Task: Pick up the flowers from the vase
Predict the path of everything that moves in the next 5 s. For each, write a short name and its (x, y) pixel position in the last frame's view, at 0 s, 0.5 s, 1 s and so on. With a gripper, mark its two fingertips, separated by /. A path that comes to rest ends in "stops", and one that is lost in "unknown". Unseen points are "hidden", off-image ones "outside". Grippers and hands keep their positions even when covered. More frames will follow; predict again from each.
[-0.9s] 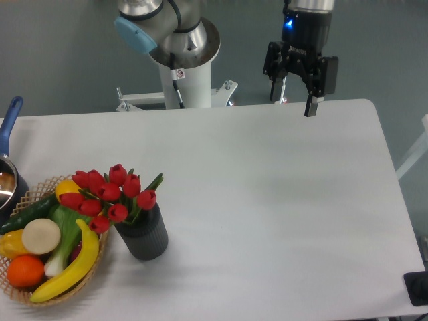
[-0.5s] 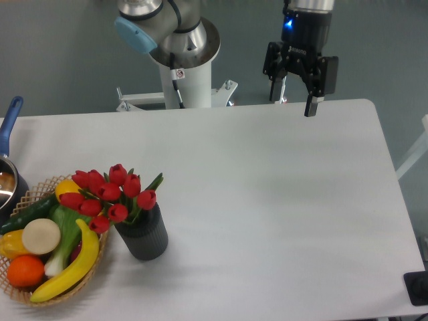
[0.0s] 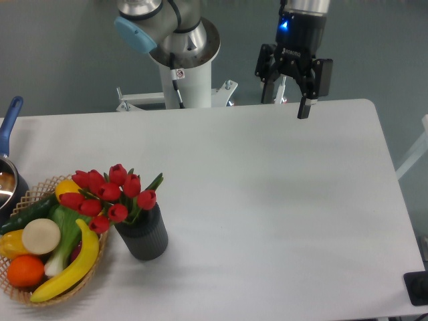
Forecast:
gripper: (300, 116)/(266, 102) (276, 127)/(236, 111) (238, 139)/(199, 118) (214, 150)/(178, 127) (200, 173)/(162, 149) (187, 188)/(152, 163) (168, 198)/(137, 171) (159, 206)/(130, 178) (151, 217)/(123, 188) (143, 220)/(116, 190) (136, 220)/(110, 190)

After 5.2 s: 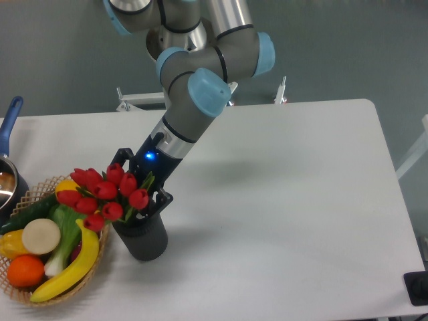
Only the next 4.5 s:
red tulip bouquet: (109, 201) (103, 202) (106, 202) (111, 197) (111, 186) (104, 171) (100, 157) (111, 146) (136, 131) (168, 123)
dark gray ribbed vase: (140, 231) (138, 231) (139, 232) (141, 233) (141, 233) (141, 230) (140, 225) stops
gripper: (131, 221)/(109, 195) (123, 219)/(109, 203) (123, 220)/(112, 206) (128, 218)/(115, 203) (127, 209)/(112, 194) (116, 191)/(100, 177) (106, 180)/(89, 164) (116, 178)/(98, 162) (145, 160)/(125, 145) (170, 150)/(149, 134)

